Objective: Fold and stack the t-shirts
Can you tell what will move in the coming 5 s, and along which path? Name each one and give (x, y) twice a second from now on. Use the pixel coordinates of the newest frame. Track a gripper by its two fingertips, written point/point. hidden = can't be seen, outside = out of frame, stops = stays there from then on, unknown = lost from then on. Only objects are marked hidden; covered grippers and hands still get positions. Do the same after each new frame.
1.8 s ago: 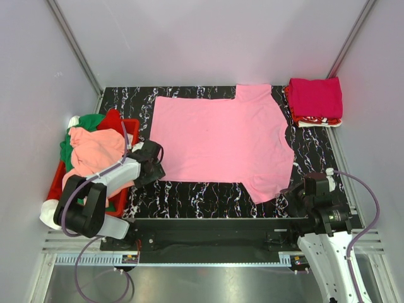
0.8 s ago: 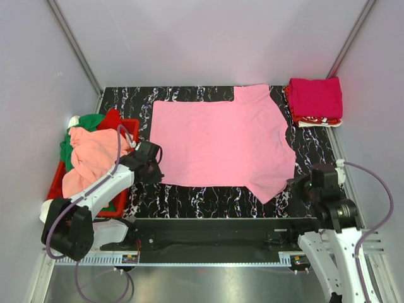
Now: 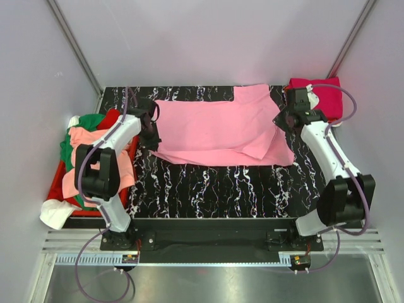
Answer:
pink t-shirt: (226, 130) (224, 127) (224, 127) (224, 127) (224, 127) (223, 128) (223, 129) (221, 141) (221, 156) stops
robot's left gripper: (156, 150)/(156, 150) (151, 143)/(151, 143) (148, 136)/(160, 134) (136, 151)/(152, 146) (141, 157)/(157, 151) (144, 154)/(158, 148) (151, 149)/(151, 149) (141, 161)/(141, 161) (137, 173)/(151, 165) (145, 183)/(160, 177) (151, 184)/(156, 182)
robot's right gripper: (277, 124)/(277, 124) (281, 113)/(281, 113) (269, 104)/(277, 110) (276, 126)/(292, 138) (279, 153)/(289, 164) (282, 154)/(284, 156) (285, 156)/(285, 156) (291, 165)/(291, 165) (289, 165)/(299, 179) (278, 153)/(287, 163) (268, 156)/(275, 161)

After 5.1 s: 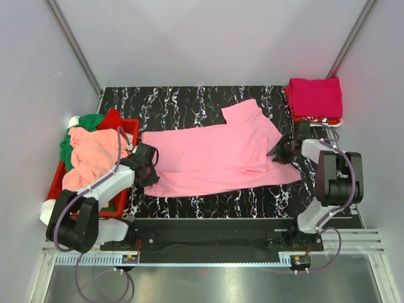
pink t-shirt: (221, 155) (222, 151) (228, 155) (230, 156) (230, 156) (230, 156) (230, 156) (230, 156) (230, 161) (232, 167) (234, 169)
robot's left gripper: (152, 183)/(155, 181) (151, 190)/(151, 189) (144, 202)/(160, 194) (166, 171)/(181, 169) (145, 164)/(162, 165) (138, 169)/(155, 168) (137, 168)/(155, 167) (164, 170)/(180, 169) (178, 180)/(192, 179) (166, 189)/(184, 188) (138, 161)/(161, 161)
robot's right gripper: (268, 155)/(273, 160) (274, 149)/(278, 154) (280, 152)/(286, 158) (281, 159)/(288, 167) (273, 166)/(278, 172) (276, 162)/(276, 162) (245, 142)/(256, 149) (268, 154)/(281, 163) (265, 175)/(278, 187) (266, 162)/(283, 176) (267, 102)/(282, 110)

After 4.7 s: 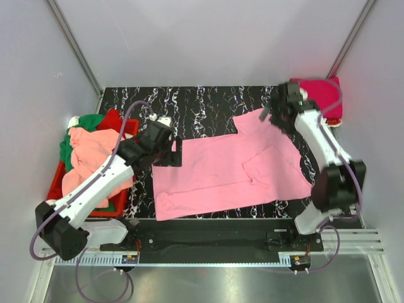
pink t-shirt: (234, 169) (234, 169) (234, 169) (235, 166) (237, 163) (237, 163) (237, 163) (237, 162) (237, 166) (236, 174) (234, 177)
robot's left gripper: (158, 159)/(180, 160) (131, 163)/(155, 163) (128, 163)/(152, 162) (142, 148)/(162, 145) (158, 134)/(174, 131) (161, 131)/(173, 128) (169, 130)/(170, 130) (167, 128)/(167, 128) (162, 137)/(162, 137) (159, 146)/(159, 146) (159, 150)/(159, 150)
robot's right gripper: (264, 121)/(282, 132) (263, 108)/(276, 114) (262, 110)/(263, 110) (279, 114)/(279, 114) (290, 116)/(290, 116) (287, 115)/(287, 115) (286, 115)/(286, 115) (280, 105)/(280, 105) (281, 126)/(281, 126) (291, 150)/(291, 150) (305, 153)/(305, 153)

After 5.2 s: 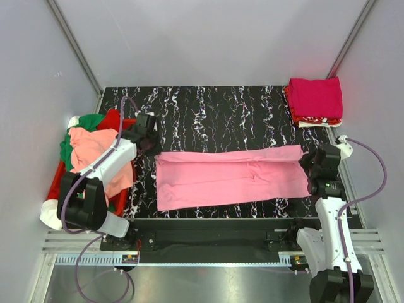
robot's left gripper: (159, 152)/(159, 152) (157, 166)/(157, 166) (140, 167)/(161, 163) (133, 167)/(155, 164) (134, 167)/(156, 164) (134, 167)/(156, 164) (134, 167)/(156, 164) (134, 167)/(156, 164) (134, 167)/(156, 164) (134, 167)/(156, 164) (159, 171)/(179, 171)
robot's right gripper: (306, 156)/(306, 156) (308, 166)/(308, 166) (303, 165)/(316, 183) (269, 154)/(281, 164) (264, 158)/(277, 165) (264, 160)/(273, 164) (269, 164)/(269, 164) (271, 166)/(271, 166) (254, 186)/(263, 192) (250, 180)/(269, 190) (264, 170)/(283, 182)

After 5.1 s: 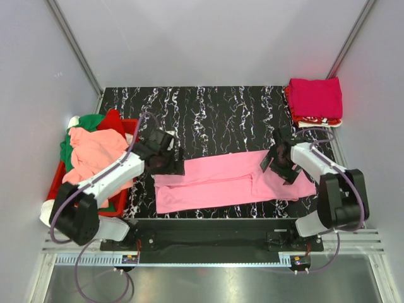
pink t-shirt: (233, 180) (222, 170) (225, 165) (229, 165) (229, 165) (228, 160) (231, 150) (232, 145) stops
robot's left gripper: (164, 173)/(184, 173) (174, 178)/(191, 177) (212, 221)/(231, 223) (192, 195)/(214, 199) (147, 172)/(170, 176) (143, 173)/(165, 177) (142, 171)/(166, 174) (147, 171)/(170, 174) (180, 188)/(198, 190) (196, 199)/(210, 199) (202, 200)/(215, 200)
robot's right gripper: (265, 172)/(283, 183) (254, 156)/(272, 164) (218, 111)/(232, 117) (217, 108)/(232, 113) (209, 126)/(227, 128) (210, 130)/(227, 130) (218, 110)/(233, 117) (222, 106)/(237, 114) (252, 155)/(270, 165) (258, 187)/(270, 197) (260, 191)/(265, 195)

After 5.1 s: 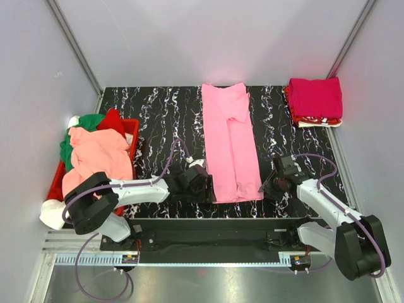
pink t-shirt: (232, 145) (232, 145) (231, 145) (229, 147) (227, 148) (225, 138) (225, 132) stops
robot's left gripper: (203, 200)/(216, 200) (206, 198)/(219, 198) (209, 198)/(217, 198) (210, 200)/(210, 200) (203, 204)/(203, 204) (199, 159)/(199, 159) (199, 140)/(199, 140) (201, 135)/(202, 135) (189, 115)/(200, 110) (195, 131)/(206, 128) (205, 133)/(215, 130)
robot's right gripper: (259, 191)/(265, 195) (257, 193)/(266, 199) (260, 195)/(262, 197) (258, 195)/(258, 195) (257, 201)/(257, 201) (250, 153)/(250, 153) (250, 133)/(250, 133) (249, 129)/(249, 129) (249, 110)/(261, 117) (245, 136)/(255, 144) (234, 125)/(241, 129)

